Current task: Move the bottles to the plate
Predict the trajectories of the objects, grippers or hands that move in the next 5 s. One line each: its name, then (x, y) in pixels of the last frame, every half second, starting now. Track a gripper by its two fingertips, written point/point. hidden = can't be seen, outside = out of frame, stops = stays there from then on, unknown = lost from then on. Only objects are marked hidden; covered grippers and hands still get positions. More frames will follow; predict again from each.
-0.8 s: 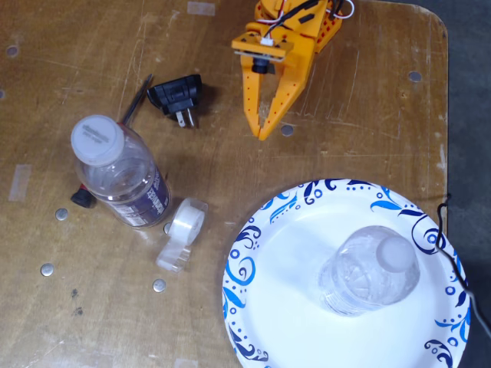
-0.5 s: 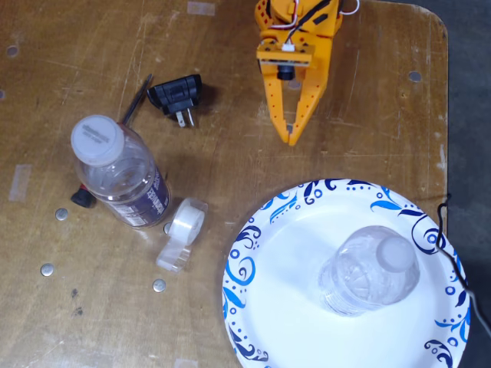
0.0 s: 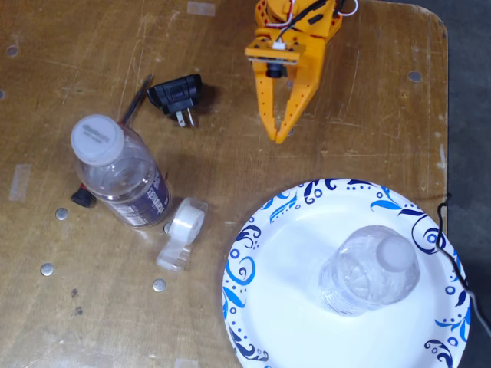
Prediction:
purple-label vitaminwater bottle: (122, 173) (122, 173) (122, 173) (122, 173) (122, 173) (118, 169) (115, 166) (130, 172) (220, 218) (286, 261) (290, 261)
gripper: (279, 142)/(278, 142) (221, 91)/(221, 91) (192, 42)/(191, 42) (145, 79)/(102, 65) (103, 160)/(65, 137) (109, 171)/(72, 149) (98, 174)/(81, 161) (74, 147)/(57, 135) (224, 180)/(185, 179) (327, 264)/(290, 267) (321, 272)/(287, 273)

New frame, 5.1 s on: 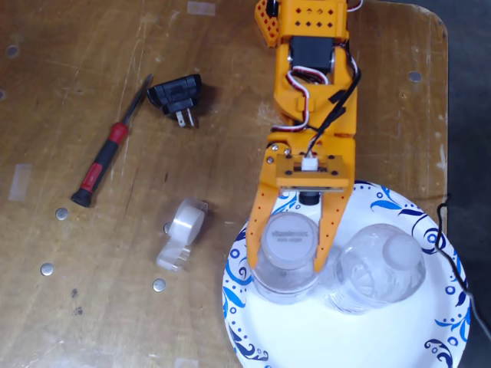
purple-label vitaminwater bottle: (288, 258) (291, 253) (287, 254) (285, 253) (294, 250) (300, 249) stops
gripper: (315, 273)/(281, 273) (314, 274)/(281, 272) (306, 282)/(275, 279) (303, 282)/(272, 279) (312, 265)/(275, 264) (357, 241)/(294, 250) (308, 207)/(264, 213) (261, 144)/(261, 144) (287, 148)/(287, 148) stops

